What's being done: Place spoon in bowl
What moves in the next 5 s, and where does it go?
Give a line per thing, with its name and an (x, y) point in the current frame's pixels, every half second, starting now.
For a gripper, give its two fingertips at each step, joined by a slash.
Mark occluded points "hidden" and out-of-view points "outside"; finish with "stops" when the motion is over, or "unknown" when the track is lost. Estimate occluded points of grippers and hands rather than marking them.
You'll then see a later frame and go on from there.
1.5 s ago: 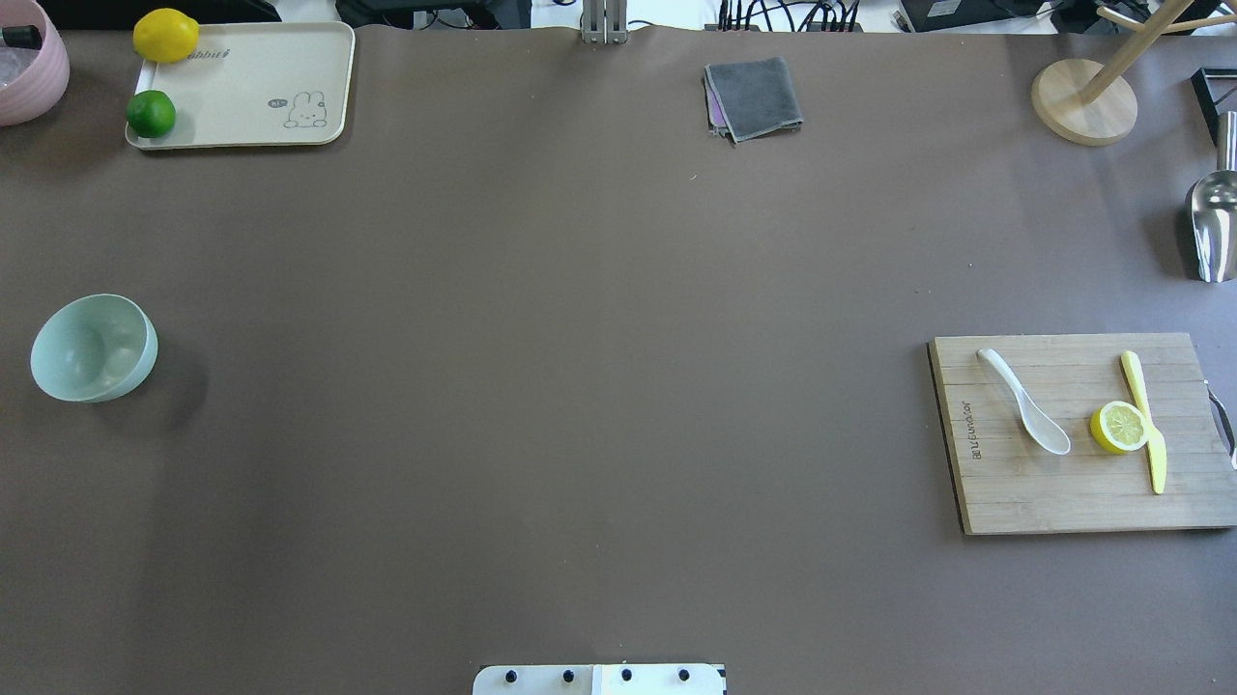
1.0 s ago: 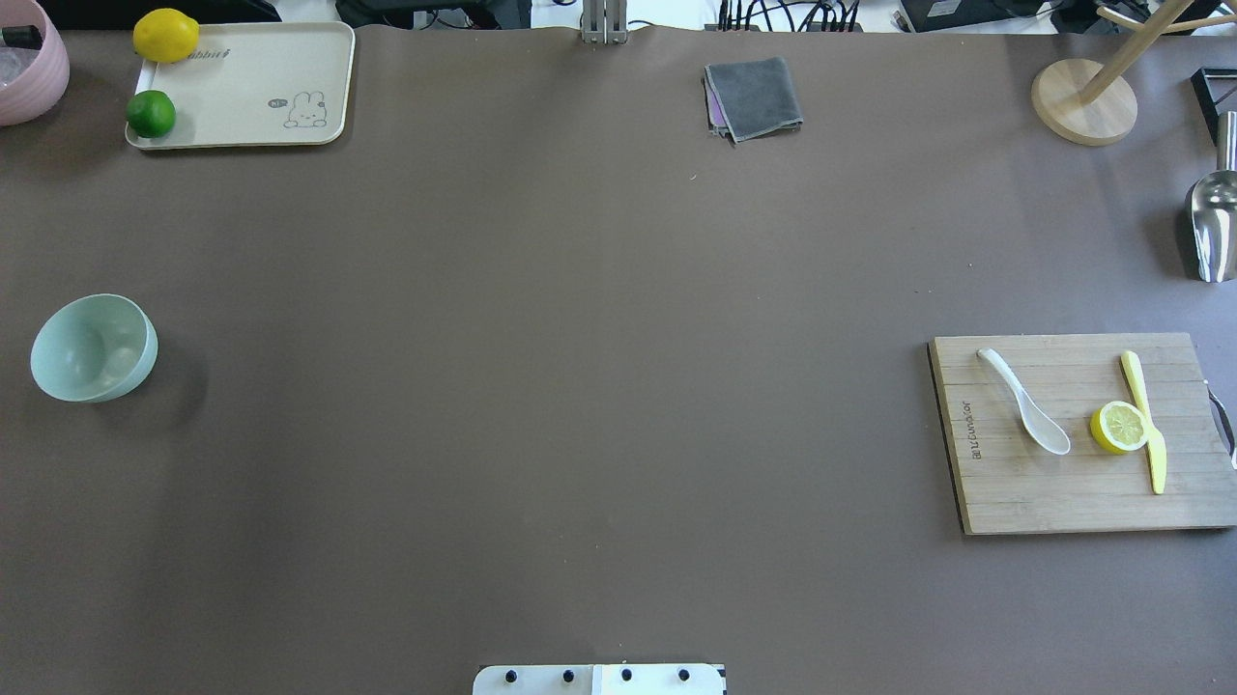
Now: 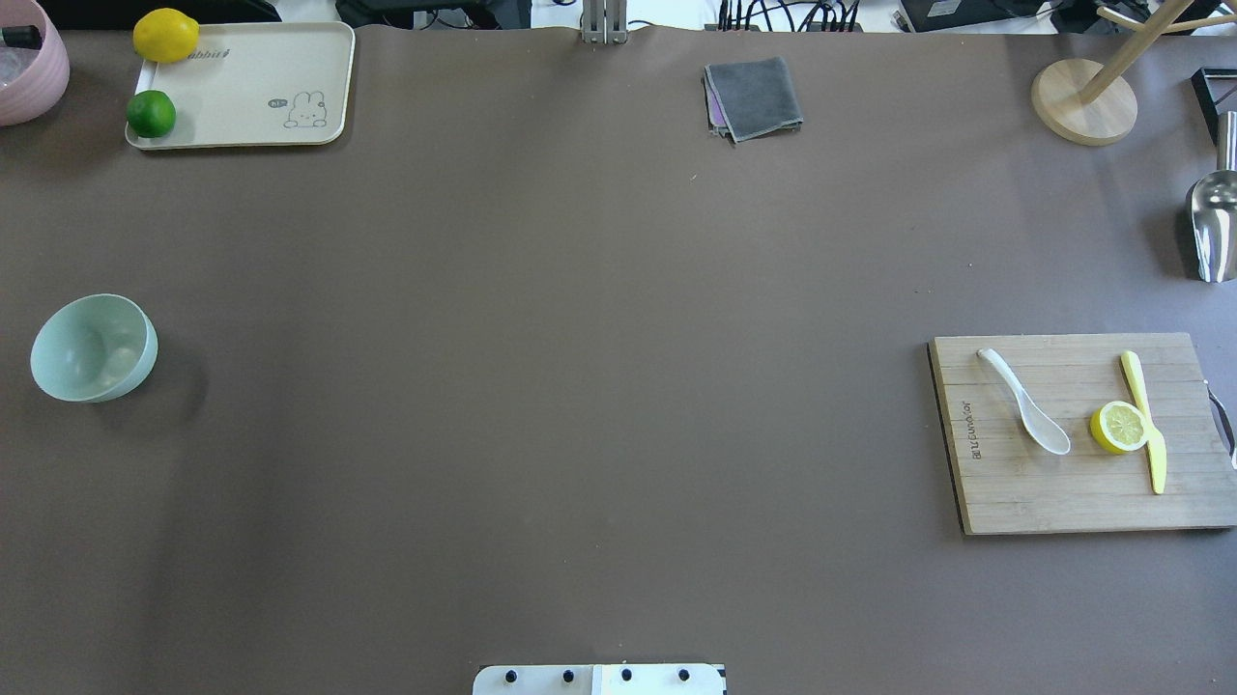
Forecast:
light green bowl: (93, 347) (93, 347) (93, 347) (93, 347) (93, 347) (93, 347) (93, 347) (93, 348) (104, 344) (150, 327) (324, 322)
robot's left gripper: outside outside outside outside outside/(5, 321) outside/(42, 329) (26, 312)/(70, 328) (39, 323)/(79, 338) (56, 331)/(71, 337) (88, 309)/(90, 310) (257, 302)/(259, 303)
robot's right gripper: outside outside outside outside outside outside (1235, 342)/outside (1234, 340)/outside (1233, 338)/outside (1219, 319)/outside (1143, 318)/(1210, 318)

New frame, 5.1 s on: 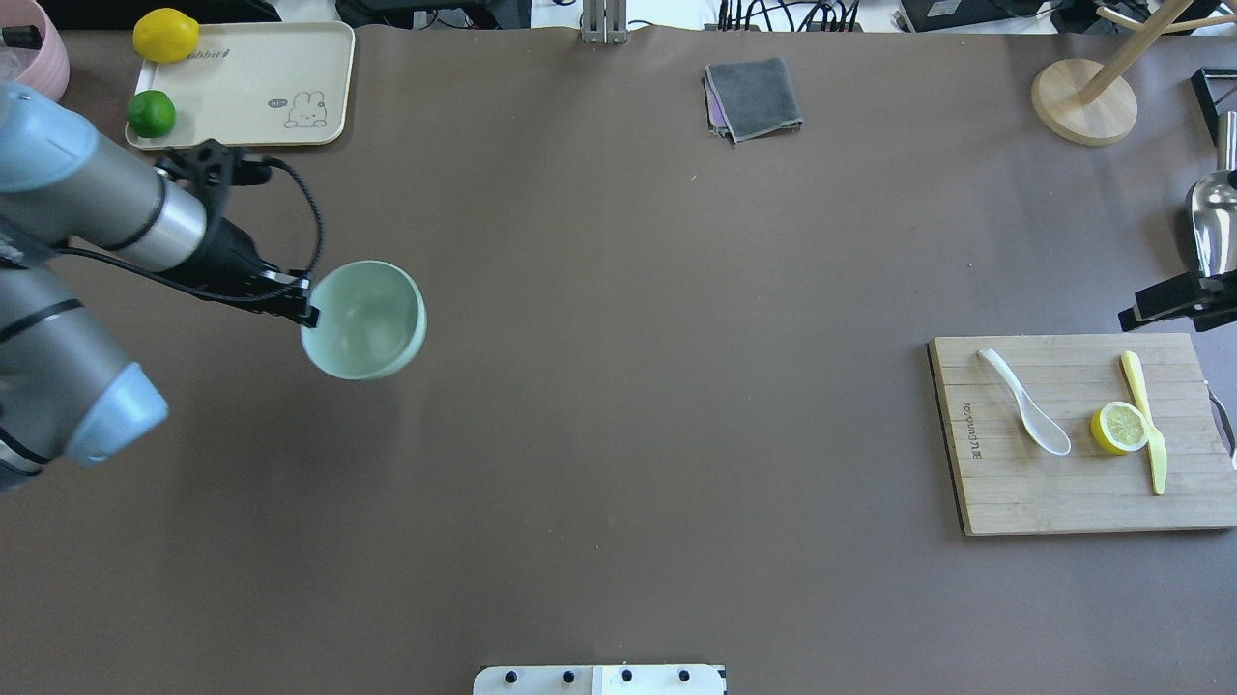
light green bowl: (363, 320) (499, 360) (594, 389) (607, 396) (607, 398) stops
white ceramic spoon: (1028, 407) (1028, 407) (1028, 407) (1028, 407) (1028, 407) (1027, 408) (1023, 409) (1005, 386) (930, 365) (789, 385) (676, 400)
robot's left gripper: (312, 316)/(314, 317) (482, 372)/(485, 372) (540, 387)/(543, 387) (550, 394)/(553, 394) (549, 394)/(552, 395) (549, 394)/(552, 395) (548, 394)/(551, 395) (544, 391)/(561, 392) (446, 363)/(519, 373) (327, 333)/(399, 348) (252, 312)/(322, 329)
robot's right gripper: (1120, 325)/(1188, 325) (1054, 357)/(1121, 351) (1020, 377)/(1084, 367) (992, 390)/(1050, 377) (981, 403)/(1030, 389) (987, 408)/(1025, 395) (997, 403)/(1010, 398) (993, 383)/(1006, 379) (899, 344)/(913, 344) (748, 359)/(762, 365) (679, 380)/(693, 389)

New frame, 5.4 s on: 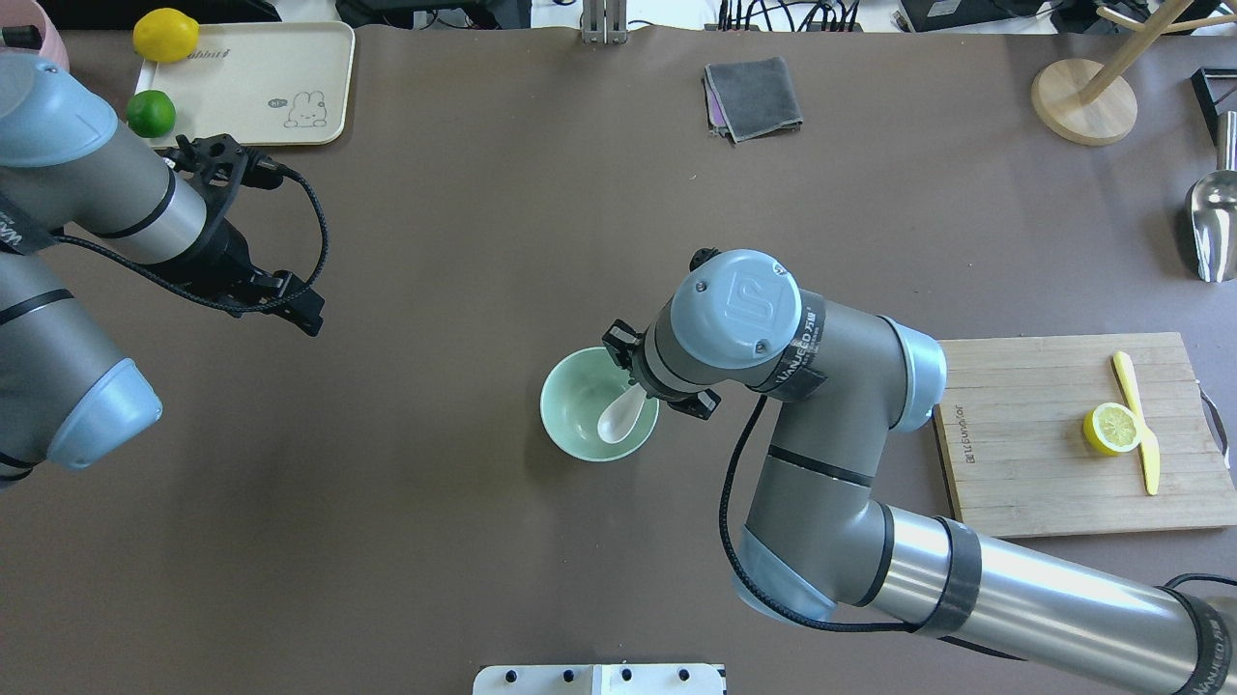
robot's left gripper: (247, 310)/(316, 328) (243, 311)/(312, 329) (179, 303)/(248, 322) (29, 277)/(98, 303) outside outside outside outside outside stops
robot's right gripper: (636, 378)/(648, 388) (614, 361)/(643, 383) (678, 350)/(749, 391) (863, 342)/(944, 359) (1080, 331)/(1161, 330) outside outside outside stops

